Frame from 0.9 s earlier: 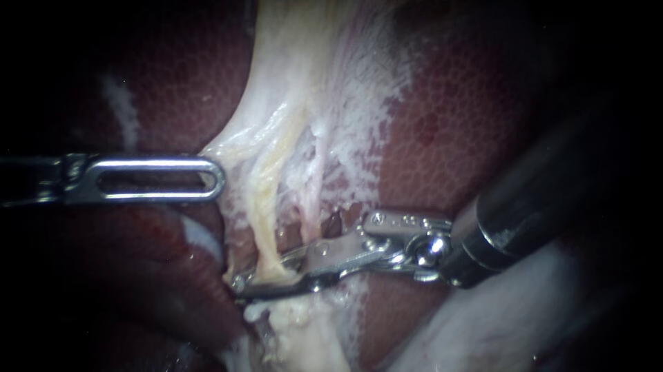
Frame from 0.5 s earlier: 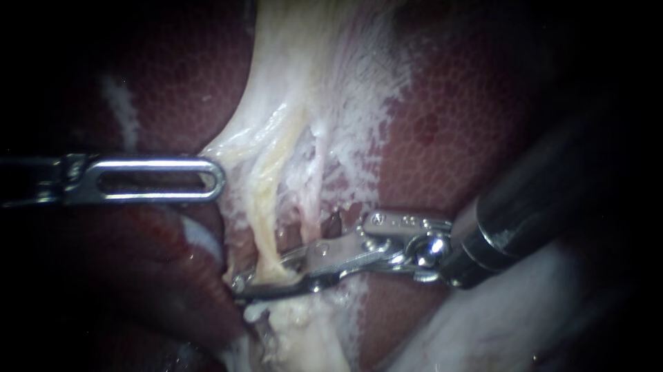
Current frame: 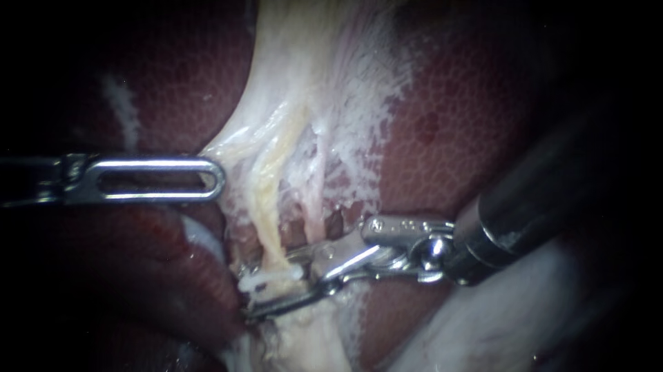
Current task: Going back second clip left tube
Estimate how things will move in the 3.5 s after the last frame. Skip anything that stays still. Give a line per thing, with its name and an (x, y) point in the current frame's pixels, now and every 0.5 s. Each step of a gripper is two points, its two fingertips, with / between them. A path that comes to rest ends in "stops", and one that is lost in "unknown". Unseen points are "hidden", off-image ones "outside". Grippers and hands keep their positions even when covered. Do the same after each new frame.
white surgical clip: (270, 277) (276, 273) (275, 275) (276, 277) (277, 277) (278, 277) (289, 277) (299, 276)
gallbladder neck with yellowish duct: (271, 153) (272, 153) (272, 153) (273, 155) (273, 155) (275, 156) (290, 161) (307, 164)
left gripper: (225, 179)/(221, 176) (225, 179)/(221, 176) (226, 181)/(222, 178) (227, 183)/(223, 180) (227, 184)/(223, 181) (229, 185)/(224, 182) (255, 197)/(250, 193) (291, 202)/(286, 198)
right gripper: (237, 272)/(247, 317) (243, 259)/(258, 316) (256, 250)/(267, 312) (314, 233)/(324, 298) (382, 185)/(395, 257) (400, 171)/(413, 245) stops

